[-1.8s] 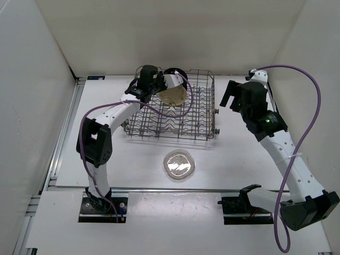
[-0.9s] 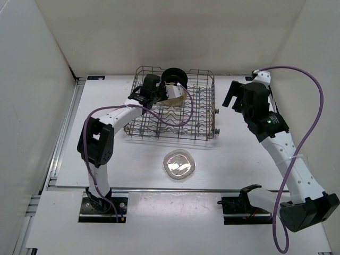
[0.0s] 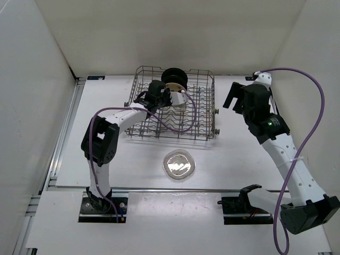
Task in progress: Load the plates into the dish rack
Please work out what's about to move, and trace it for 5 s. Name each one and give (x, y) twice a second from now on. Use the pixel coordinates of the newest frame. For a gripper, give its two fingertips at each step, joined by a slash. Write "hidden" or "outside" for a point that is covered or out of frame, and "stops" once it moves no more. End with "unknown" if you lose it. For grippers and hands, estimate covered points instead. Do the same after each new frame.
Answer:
robot's left gripper: (166, 97)/(166, 97) (165, 97)/(166, 99) (163, 97)/(166, 106) (159, 94)/(162, 104) (125, 66)/(145, 71) (125, 109)/(140, 106) stops
robot's right gripper: (229, 98)/(249, 103) (228, 99)/(249, 104) (228, 99)/(249, 104) (227, 100)/(247, 106) (212, 90)/(231, 93) (203, 137)/(216, 143) (206, 165)/(218, 170) (196, 168)/(207, 171) (192, 166)/(202, 169) (186, 163)/(195, 165) (193, 166)/(193, 166)

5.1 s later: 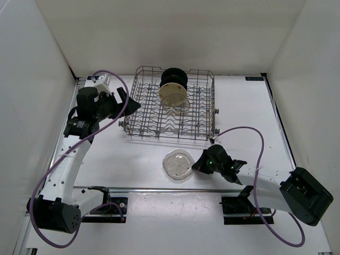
clear glass plate: (178, 164) (170, 167) (168, 128) (168, 104) (167, 101) (168, 103) (170, 105) (170, 106) (170, 108) stops
robot's left gripper: (125, 108)/(140, 104) (124, 109)/(139, 105) (117, 108)/(132, 103) (115, 108)/(130, 103) (114, 108)/(129, 103) (115, 110)/(130, 104) (115, 110)/(130, 105) (115, 110)/(129, 104) (113, 110)/(127, 104) stops
robot's right gripper: (193, 166)/(193, 166) (185, 163)/(185, 163) (183, 119)/(183, 119) (181, 95)/(181, 95) (177, 91)/(177, 91) (177, 92)/(177, 92) (177, 96)/(177, 96) (176, 97)/(176, 97) (176, 98)/(176, 98) (176, 99)/(176, 99) (177, 101)/(177, 101)

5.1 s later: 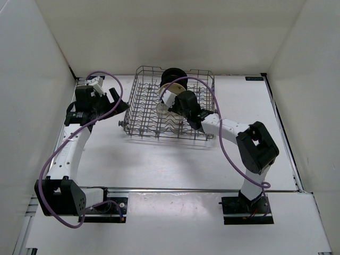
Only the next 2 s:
robot's right gripper: (177, 102)/(177, 102) (177, 105)/(177, 105) (176, 110)/(184, 101) (177, 111)/(190, 98) (190, 93)/(211, 90)

